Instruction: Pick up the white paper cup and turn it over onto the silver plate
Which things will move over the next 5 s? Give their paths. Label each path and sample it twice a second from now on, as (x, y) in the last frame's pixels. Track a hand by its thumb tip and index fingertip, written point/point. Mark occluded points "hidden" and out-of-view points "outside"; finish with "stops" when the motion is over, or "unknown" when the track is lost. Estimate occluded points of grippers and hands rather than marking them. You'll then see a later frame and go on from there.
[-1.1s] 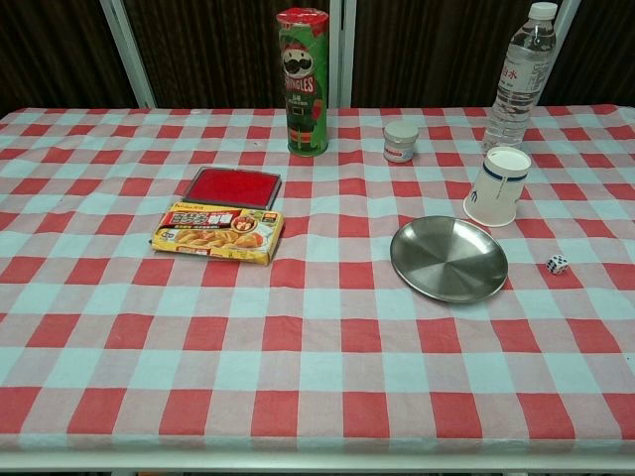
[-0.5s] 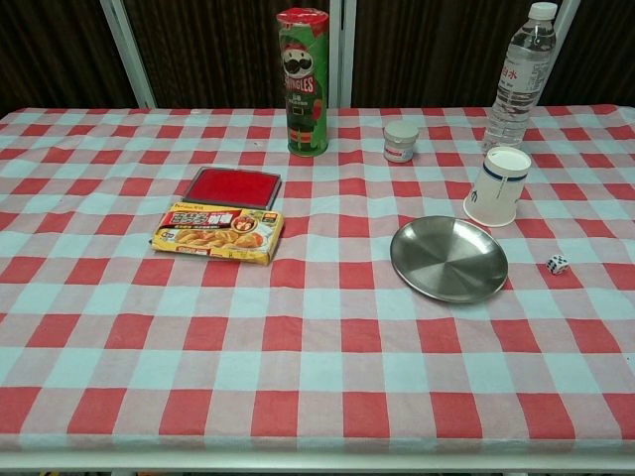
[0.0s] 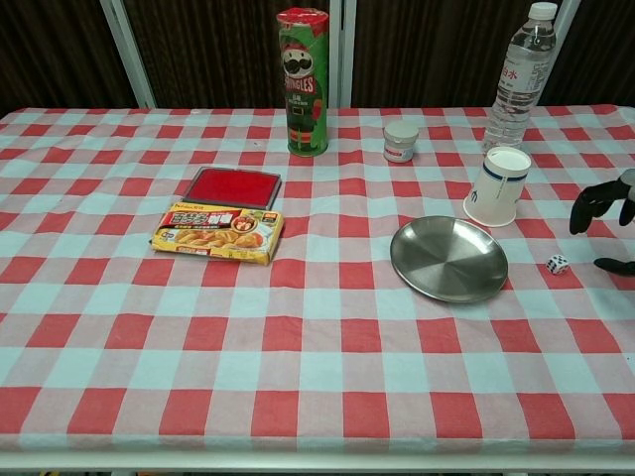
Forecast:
white die: (557, 264) (557, 264) (542, 249) (450, 259) (443, 263) (443, 263) (443, 263) (443, 263) hidden hidden hidden
white paper cup: (497, 187) (497, 187) (497, 187) (497, 187) (497, 187) (497, 187) (494, 179) (462, 208) (443, 233) (442, 246) (446, 231)
black and silver robot hand: (595, 263)/(573, 231) (558, 279)/(544, 255) (540, 261)/(530, 242) (460, 268)/(433, 239) (527, 160)/(499, 61) (534, 204)/(514, 121) (503, 182)/(488, 145) (479, 214)/(449, 174) (458, 238)/(430, 200) (458, 253)/(426, 213) (461, 237)/(433, 200)

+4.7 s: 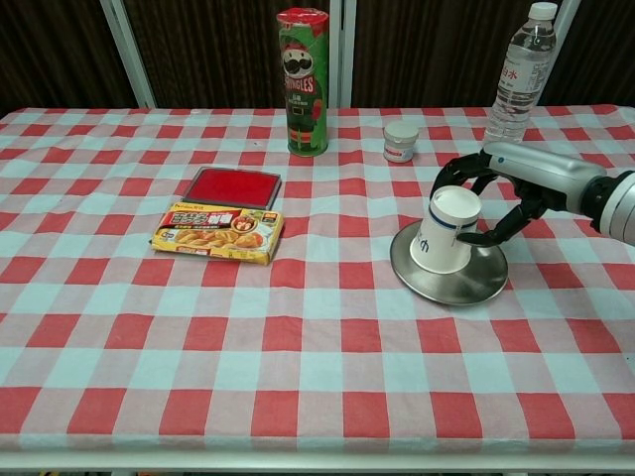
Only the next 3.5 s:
white paper cup: (446, 230) (446, 232) (446, 235) (446, 242) (444, 251) (439, 248) (468, 211) (505, 192)
silver plate: (449, 262) (443, 268) (443, 266) (445, 272) stops
black and silver robot hand: (458, 236)/(432, 199) (462, 238)/(435, 200) (462, 242)/(433, 203) (463, 249)/(431, 210) (461, 259)/(428, 219) (457, 256)/(423, 215) (484, 219)/(456, 178) (518, 198)/(495, 162)

